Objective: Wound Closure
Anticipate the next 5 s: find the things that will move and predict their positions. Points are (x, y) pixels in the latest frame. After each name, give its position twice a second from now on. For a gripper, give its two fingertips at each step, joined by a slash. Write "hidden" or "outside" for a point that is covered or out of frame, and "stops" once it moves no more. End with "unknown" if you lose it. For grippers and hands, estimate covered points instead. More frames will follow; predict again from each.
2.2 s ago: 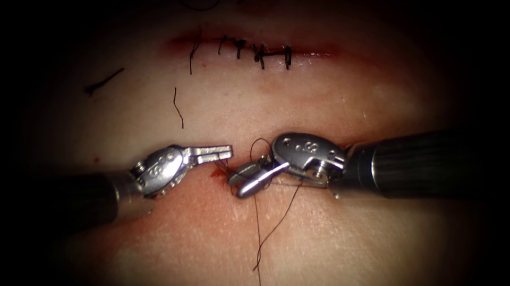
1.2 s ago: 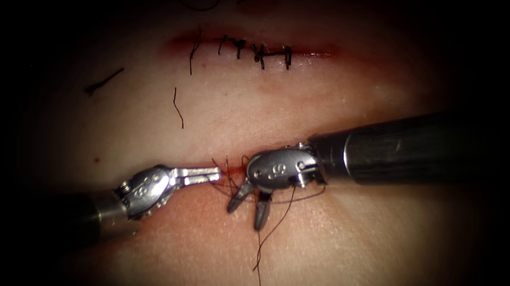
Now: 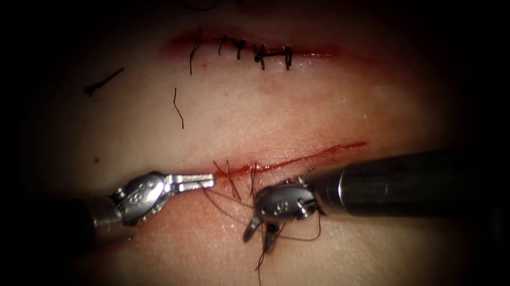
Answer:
black suture thread: (265, 220) (265, 222) (266, 215) (269, 211) (265, 224) (261, 222) (256, 213) (254, 207) stops
left gripper: (214, 177)/(214, 184) (212, 178)/(212, 184) (210, 180)/(211, 186) (211, 193)/(211, 199) (211, 237)/(211, 243) (207, 247)/(207, 253) (201, 270)/(201, 273) (198, 284)/(198, 285) outside outside outside
right gripper: (245, 241)/(266, 253) (249, 249)/(260, 255) (256, 225)/(261, 228) (255, 172)/(259, 175) (253, 161)/(257, 164) (257, 154)/(261, 157) (257, 133)/(260, 136) (257, 120)/(259, 123) (256, 119)/(258, 122) (255, 114)/(258, 117) (256, 107)/(259, 111)

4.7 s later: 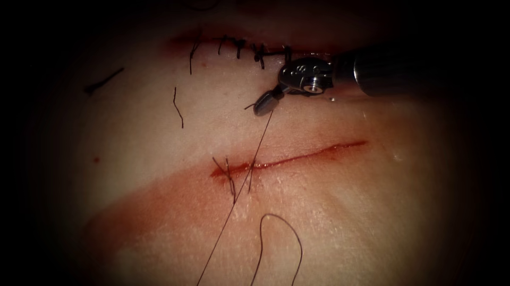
black suture thread: (253, 207) (253, 203) (253, 205) (261, 200) (253, 186) (243, 186) (255, 191) (262, 195) (283, 198) (283, 192) (276, 185)
left gripper: outside outside outside outside (221, 272)/(221, 282) (248, 251)/(249, 262) (258, 243)/(258, 254) (259, 233)/(259, 242) (258, 178)/(258, 187) (257, 156)/(258, 164) (257, 145)/(259, 153)
right gripper: (255, 111)/(257, 114) (257, 105)/(260, 108) (257, 106)/(260, 110) (255, 79)/(260, 102) (295, 44)/(299, 68) (282, 65)/(284, 97) (268, 130)/(269, 170) (230, 139)/(229, 176) (218, 167)/(215, 198) (222, 183)/(220, 214) (228, 193)/(228, 226)

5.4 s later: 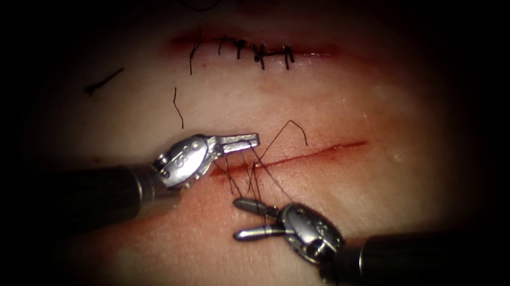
black suture thread: (271, 179) (272, 181) (276, 184) (279, 185) (281, 187) (284, 188) (289, 189) (290, 190) (290, 191) stops
left gripper: (257, 137)/(259, 143) (259, 142)/(260, 149) (253, 152)/(255, 159) (254, 159)/(256, 166) (258, 166)/(258, 173) (261, 168)/(261, 174) (269, 165)/(269, 171) (275, 166)/(275, 172) (276, 167)/(276, 173) (276, 168)/(276, 173) (267, 167)/(267, 173)
right gripper: (233, 202)/(234, 236) (235, 187)/(235, 222) (246, 175)/(239, 211) (255, 164)/(247, 197) (263, 153)/(255, 181) (270, 145)/(262, 169) (281, 142)/(268, 159) (288, 133)/(269, 146) (286, 126)/(265, 137) (281, 120)/(263, 130) (274, 123)/(267, 129)

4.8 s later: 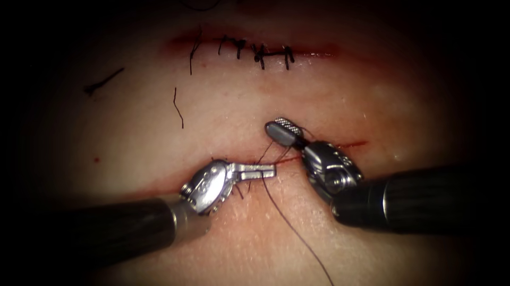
black suture thread: (288, 191) (283, 194) (275, 189) (261, 169) (257, 160) (259, 156) (260, 151) (258, 151) (260, 146) (261, 151) (262, 152)
left gripper: (275, 168)/(275, 174) (255, 166)/(255, 172) (242, 114)/(242, 120) (251, 71)/(251, 77) (261, 47)/(261, 53) (269, 35)/(269, 41) (277, 25)/(277, 30) (277, 13)/(277, 19) (280, 2)/(280, 7) (272, 11)/(273, 17) (251, 8)/(253, 14)
right gripper: (277, 119)/(267, 126) (271, 130)/(268, 133) (252, 160)/(249, 164) (238, 187)/(236, 191) (234, 209)/(232, 213) (238, 223)/(236, 227) (241, 236)/(239, 240) (238, 251)/(236, 255) (240, 253)/(237, 257) (244, 255)/(241, 259) (277, 260)/(258, 284)

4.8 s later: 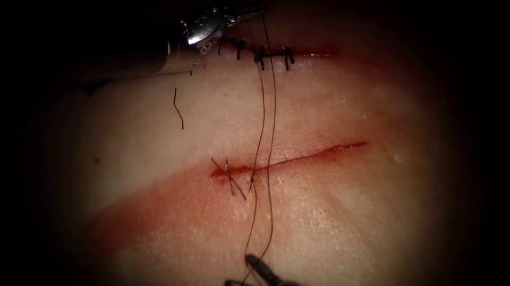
black suture thread: (261, 149) (263, 155) (258, 162) (251, 169) (243, 176) (245, 180) (247, 183) (249, 184) (251, 186) (246, 186) (233, 181)
left gripper: (264, 6)/(265, 12) (233, 10)/(234, 16) (215, 26)/(217, 33) (207, 50)/(208, 58) (198, 74)/(198, 83) (204, 80)/(205, 89) (211, 87)/(212, 96) (219, 93)/(219, 103) (226, 98)/(226, 109) (223, 100)/(224, 110) (199, 86)/(200, 96)
right gripper: (247, 256)/(226, 283) (322, 267)/(306, 285) (326, 241)/(314, 259) (284, 191)/(272, 215) (241, 141)/(230, 172) (222, 143)/(212, 174) (204, 145)/(193, 176) (204, 147)/(194, 177) (205, 149)/(195, 180) (205, 160)/(202, 170) (232, 152)/(222, 184)

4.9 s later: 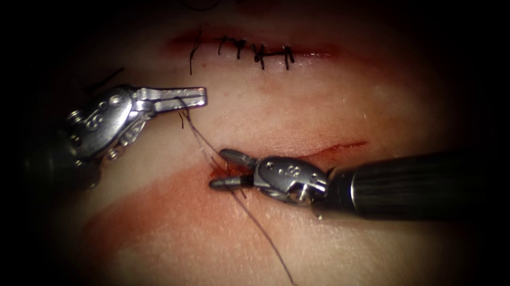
black suture thread: (235, 183) (225, 173) (216, 162) (213, 152) (201, 177) (190, 202) (184, 216) (182, 222) stops
left gripper: (206, 91)/(206, 102) (175, 65)/(176, 74) (154, 38)/(155, 45) (165, 20)/(165, 31) (147, 72)/(135, 109) (129, 125)/(106, 186) outside (113, 59)/(104, 136) (289, 164)/(288, 230) (318, 170)/(321, 218) (340, 175)/(347, 207)
right gripper: (220, 153)/(210, 184) (282, 149)/(272, 182) (331, 147)/(322, 180) (326, 149)/(317, 182) (322, 155)/(313, 188) (318, 161)/(308, 195) (317, 164)/(307, 198) (324, 163)/(315, 197) (376, 158)/(366, 191) (382, 166)/(371, 198) (386, 172)/(375, 204)

